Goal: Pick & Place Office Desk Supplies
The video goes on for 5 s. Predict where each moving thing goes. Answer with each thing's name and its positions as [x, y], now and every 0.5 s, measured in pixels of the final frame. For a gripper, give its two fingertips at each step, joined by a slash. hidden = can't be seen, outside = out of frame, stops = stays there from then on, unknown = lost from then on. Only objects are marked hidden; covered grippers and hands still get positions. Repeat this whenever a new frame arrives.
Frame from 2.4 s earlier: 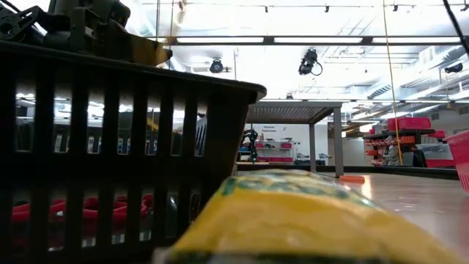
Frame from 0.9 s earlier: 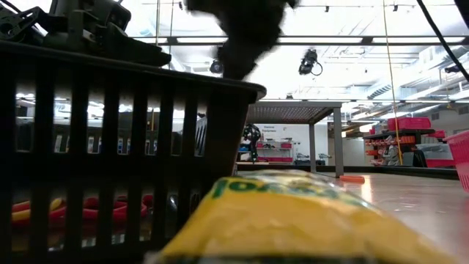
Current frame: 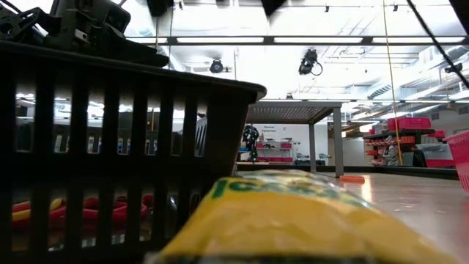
orange rubber band: [352, 179] [352, 179] [352, 179] [352, 179] [352, 179] [339, 168] [276, 112] [217, 64] [172, 101] [130, 158] [88, 215]
robot's left gripper: [169, 60]/[157, 54] [168, 62]/[156, 56] [169, 63]/[157, 57] [168, 64]/[157, 58] [168, 64]/[157, 58] [168, 65]/[156, 59] [168, 65]/[156, 59] [169, 63]/[157, 57] [169, 64]/[157, 57] [168, 66]/[156, 59] [170, 70]/[160, 63]
robot's right gripper: outside [253, 87]/[251, 94] [327, 170]/[325, 170] [356, 171]/[355, 168] [358, 180]/[355, 179] [351, 187]/[351, 187] [279, 105]/[279, 105] [219, 24]/[219, 24] [180, 54]/[180, 55] [174, 61]/[166, 95] [218, 55]/[214, 85]

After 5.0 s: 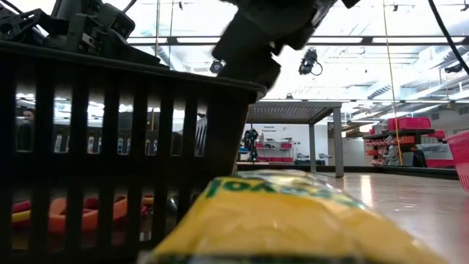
black plastic basket: [114, 153] [114, 153] [114, 153] [99, 144] [99, 150] [99, 150] [134, 135] [226, 118] [315, 133] [343, 151] [341, 159]
yellow Crayola packet: [287, 222] [287, 222] [287, 222] [287, 222] [287, 222] [287, 222] [302, 220] [373, 222] [415, 224] stops
orange rubber band: [88, 215] [88, 215] [88, 215] [64, 197] [99, 217] [99, 217] [121, 195] hidden [333, 171] [332, 173] [331, 178]
yellow rubber band: [33, 212] [33, 212] [33, 212] [16, 189] [22, 213] [22, 213] [57, 182] hidden [319, 171] [319, 173] [319, 176]
robot's right gripper: [218, 55]/[214, 85] [207, 45]/[213, 85] [203, 103]/[214, 133] [190, 133]/[203, 158] [191, 101]/[204, 130] [192, 112]/[204, 133] [188, 129]/[199, 149] [216, 157]/[217, 158] [282, 149]/[283, 149] [317, 144]/[317, 143] [296, 131]/[299, 129]

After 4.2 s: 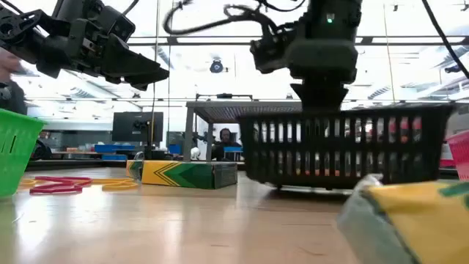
black plastic basket: [344, 147] [342, 154] [340, 162] stops
orange rubber band: [333, 171] [332, 175] [330, 180] stops
robot's left gripper: [169, 74]/[159, 68] [170, 74]/[160, 68] [169, 79]/[159, 73] [170, 101]/[157, 95] [142, 146]/[127, 143] [125, 151]/[108, 149] [123, 182]/[111, 183] [124, 186]/[120, 187] [135, 171]/[135, 171] [146, 139]/[146, 139] [137, 181]/[122, 184]
robot's right gripper: [309, 149]/[309, 149] [312, 142]/[313, 141] [286, 121]/[293, 119] [279, 71]/[283, 70] [314, 52]/[314, 46] [319, 39]/[320, 33] [324, 41]/[322, 34] [326, 42]/[323, 34] stops

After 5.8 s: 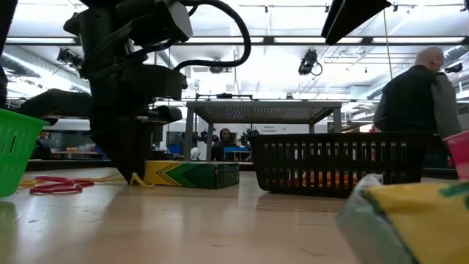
yellow rubber band: [133, 180] [147, 156] [179, 124] [236, 86] [274, 71] [285, 112] [315, 177] stops
robot's left gripper: [138, 184]/[138, 184] [155, 141]/[155, 141] [192, 91]/[192, 91] [253, 30]/[253, 30] outside [302, 71]/[302, 71] [305, 80]/[296, 78] [300, 52]/[289, 38] outside [276, 27]/[268, 4] [280, 60]/[270, 38]
robot's right gripper: [328, 44]/[323, 37] [329, 44]/[324, 38] [326, 43]/[322, 37] [316, 36]/[312, 33] [316, 37]/[312, 33] [317, 37]/[313, 33] [317, 37]/[313, 33] [310, 32]/[306, 30] [298, 20]/[296, 22] [278, 22]/[280, 25] [235, 0]/[241, 1]

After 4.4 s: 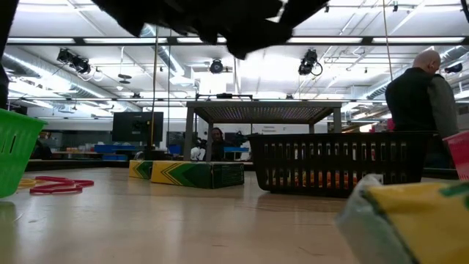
red rubber band: [65, 181] [65, 181] [65, 181] [65, 181] [65, 181] [65, 181] [65, 181] [73, 175] [105, 172] [161, 143] [205, 92]
red rubber band: [56, 188] [56, 188] [56, 188] [56, 188] [56, 188] [56, 188] [56, 188] [84, 183] [121, 181] [155, 169] [185, 145]
robot's left gripper: [288, 33]/[280, 11] [279, 52]/[269, 29] [264, 84]/[255, 70] [202, 92]/[186, 73] [141, 160]/[118, 147] [106, 181]/[80, 174] [89, 184]/[73, 181] [101, 190]/[89, 193] [115, 179]/[115, 179] [173, 118]/[173, 118] [220, 45]/[220, 45]
robot's right gripper: [288, 25]/[289, 26] [240, 5]/[245, 6] outside [268, 3]/[263, 17] [278, 33]/[271, 47] [278, 33]/[270, 47] [278, 36]/[271, 49] [279, 40]/[273, 51] [280, 41]/[273, 52] [282, 40]/[275, 51] [284, 37]/[277, 47]

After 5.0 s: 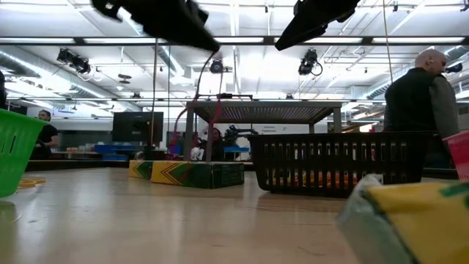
red rubber band: [205, 92] [300, 172] [297, 178] stops
red rubber band: [185, 145] [293, 175] [287, 178] stops
robot's left gripper: [220, 45]/[220, 45] outside [266, 38]/[266, 38] [195, 115]/[192, 114] [136, 137]/[124, 134] [95, 138]/[79, 136] [145, 122]/[126, 111] outside [226, 23]/outside [151, 104]/[129, 81] [92, 164]/[70, 145]
robot's right gripper: [284, 37]/[277, 47] [284, 41]/[279, 48] [297, 44]/[294, 48] [298, 48]/[293, 52] [300, 46]/[294, 52] stops

